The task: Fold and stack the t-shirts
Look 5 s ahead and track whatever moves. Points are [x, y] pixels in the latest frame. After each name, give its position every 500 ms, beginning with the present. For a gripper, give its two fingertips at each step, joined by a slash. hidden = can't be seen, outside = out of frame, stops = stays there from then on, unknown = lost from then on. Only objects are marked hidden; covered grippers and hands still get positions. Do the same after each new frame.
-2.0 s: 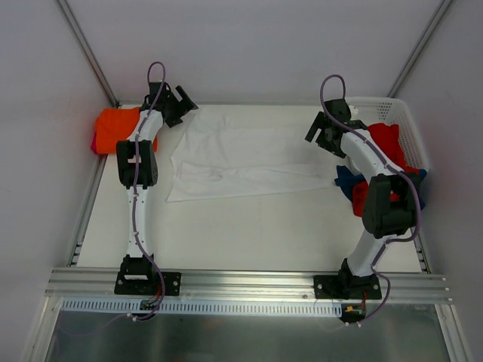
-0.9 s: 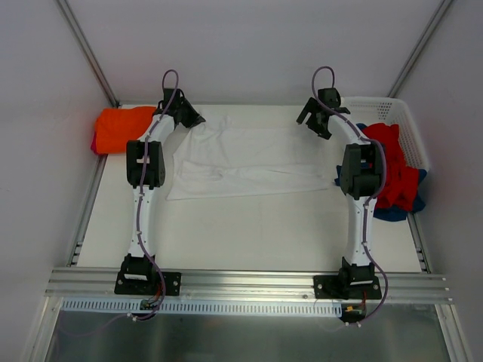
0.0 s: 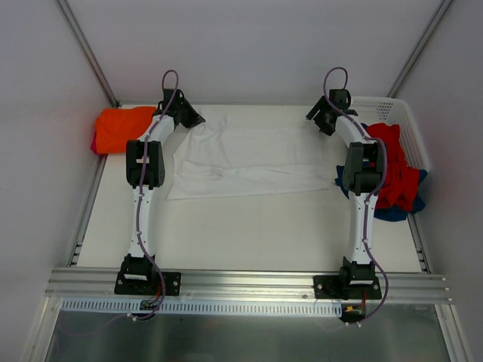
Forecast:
white t-shirt: [248, 159] [248, 159] [248, 159] [248, 159] [248, 160] [248, 164] [248, 169] [249, 173] stops
robot's left gripper: [204, 121]/[205, 121] [204, 121]/[205, 121] [204, 121]/[205, 121] [204, 121]/[204, 121] [199, 120]/[199, 119] [195, 117]/[195, 116] [188, 139]/[189, 139] [188, 162]/[190, 161] [181, 186]/[203, 175] [188, 199]/[188, 198] [194, 195]/[194, 194]
robot's right gripper: [309, 120]/[321, 130] [307, 119]/[318, 129] [308, 123]/[313, 128] [310, 128]/[310, 128] [311, 133]/[311, 133] [314, 127]/[314, 127] [319, 147]/[319, 147] [316, 151]/[329, 159] [320, 162]/[341, 175] [313, 144]/[313, 144] [302, 154]/[302, 154]

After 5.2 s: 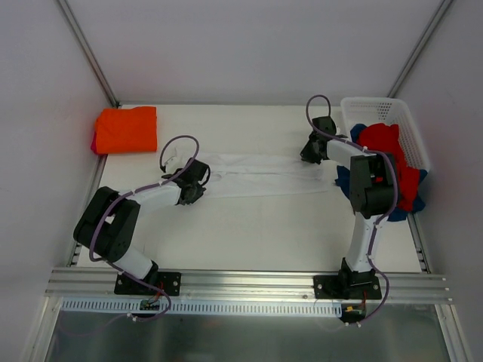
white t-shirt: [250, 175] [254, 181] [261, 169] [261, 159] [259, 157] [259, 157] [259, 157] [259, 157] [259, 157] [252, 165] [242, 174]
robot's left gripper: [196, 194]/[196, 194] [194, 184]/[194, 184] [210, 144]/[211, 143] [234, 122]/[246, 112] [225, 104]/[237, 93] [214, 134]/[234, 125] [229, 208]/[249, 198] [255, 206]/[275, 196] [269, 203]/[271, 202] [255, 210]/[255, 210] [218, 220]/[225, 217]
robot's right gripper: [304, 159]/[304, 159] [309, 178]/[309, 178] [297, 193]/[297, 193] [296, 199]/[296, 199] [292, 201]/[292, 201] [290, 201]/[291, 202] [292, 202]/[317, 207] [305, 210]/[331, 217] [306, 212]/[332, 219] [305, 212]/[330, 219] [282, 219]/[307, 222]

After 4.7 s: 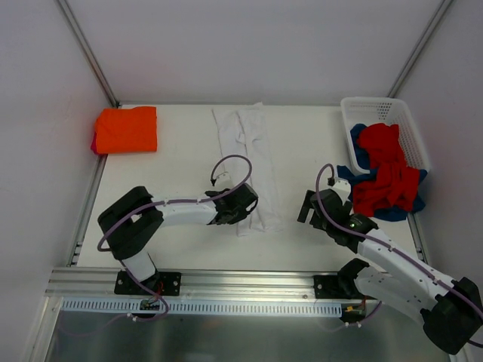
white t-shirt: [248, 168] [239, 176] [239, 176] [239, 176] [239, 176] [239, 177] [239, 179] [240, 176] [237, 163] [235, 156] [235, 155]
robot's left gripper: [241, 215]/[242, 214] [208, 222]/[231, 211] [194, 234]/[217, 223] [207, 238]/[228, 227] [211, 238]/[230, 228] [219, 236]/[222, 234] [220, 235]/[220, 235] [225, 228]/[225, 228] [214, 196]/[215, 195] [219, 162]/[220, 162] [212, 165]/[231, 153]
robot's right gripper: [302, 213]/[328, 219] [272, 224]/[297, 225] [265, 224]/[288, 227] [255, 232]/[269, 235] [258, 236]/[263, 237] [258, 236]/[258, 236] [267, 235]/[267, 235] [266, 226]/[266, 226] [261, 200]/[261, 200] [254, 165]/[254, 165] [252, 163]/[264, 165]

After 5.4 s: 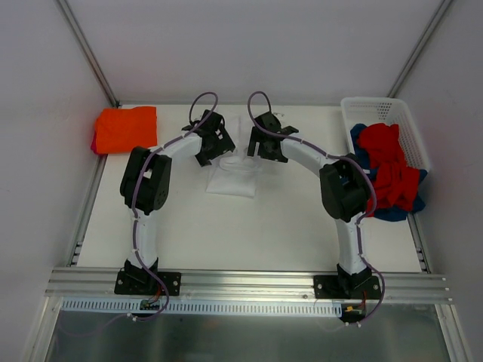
white t-shirt: [235, 155] [235, 155] [235, 154] [235, 154] [235, 153] [236, 153] [238, 152] [239, 152] [239, 152] [240, 153] [245, 159]
robot's left gripper: [211, 162]/[231, 151] [194, 148]/[214, 133] [192, 157]/[212, 142] [192, 159]/[212, 145] [192, 159]/[212, 145] [192, 160]/[212, 145] [185, 175]/[205, 161] [205, 197]/[223, 183] [212, 190]/[227, 176] [221, 184]/[223, 181] [222, 186]/[223, 185]
robot's right gripper: [255, 155]/[278, 159] [260, 132]/[260, 132] [253, 182]/[253, 182] [252, 183]/[252, 183] [251, 165]/[251, 165] [256, 161]/[256, 161] [261, 138]/[284, 143] [261, 189]/[280, 196] [250, 180]/[262, 188] [256, 188]/[256, 188] [260, 190]/[260, 190]

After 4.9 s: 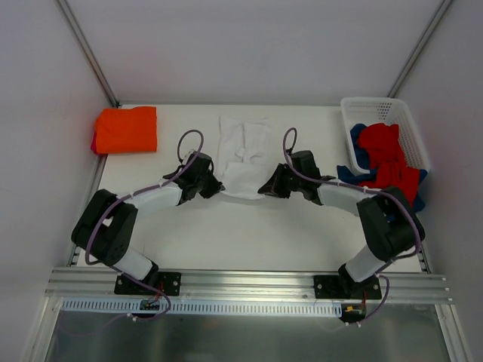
white t-shirt: [244, 159] [246, 160] [246, 156] [246, 138] [249, 122] [253, 119] [252, 117] [252, 117] [252, 117] [252, 117] [257, 119]
robot's left gripper: [222, 187]/[222, 187] [222, 179]/[223, 179] [234, 141]/[235, 140] [236, 117]/[237, 116] [234, 115]/[236, 114] [237, 105]/[239, 104] [230, 104]/[243, 92] [214, 116]/[229, 104] [214, 146]/[230, 133] [218, 133]/[235, 122] [229, 132]/[246, 121]
robot's right gripper: [259, 191]/[259, 191] [264, 182]/[264, 182] [266, 158]/[266, 158] [270, 127]/[270, 127] [268, 121]/[268, 121] [271, 101]/[271, 101] [270, 91]/[280, 102] [277, 91]/[290, 99] [280, 143]/[293, 150] [287, 156]/[303, 161] [288, 163]/[304, 168]

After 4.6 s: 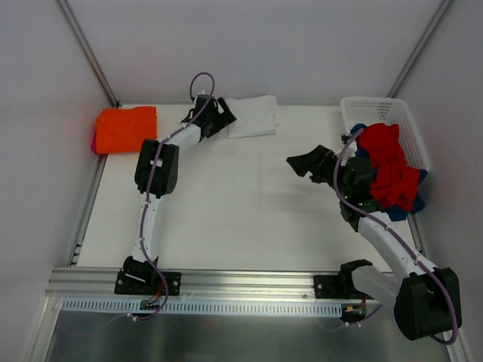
white t-shirt: [252, 117] [257, 119] [264, 122] [266, 122] [266, 122] [266, 122] [266, 122] [218, 123] [188, 122] [160, 122] [140, 118]
robot's left gripper: [219, 130]/[235, 119] [235, 134]/[251, 123] [245, 146]/[262, 136] [226, 146]/[242, 133] [232, 138]/[245, 123] [244, 127]/[254, 112] [247, 124]/[247, 124] [200, 120]/[201, 120] [182, 109]/[183, 109] [151, 104]/[152, 104] [128, 100]/[128, 100]
robot's right gripper: [288, 158]/[303, 162] [287, 163]/[304, 168] [286, 164]/[302, 170] [286, 165]/[302, 171] [289, 166]/[305, 172] [291, 167]/[307, 174] [290, 169]/[306, 177] [287, 166]/[300, 174] [288, 167]/[300, 174] [288, 169]/[300, 177] [286, 170]/[297, 178]

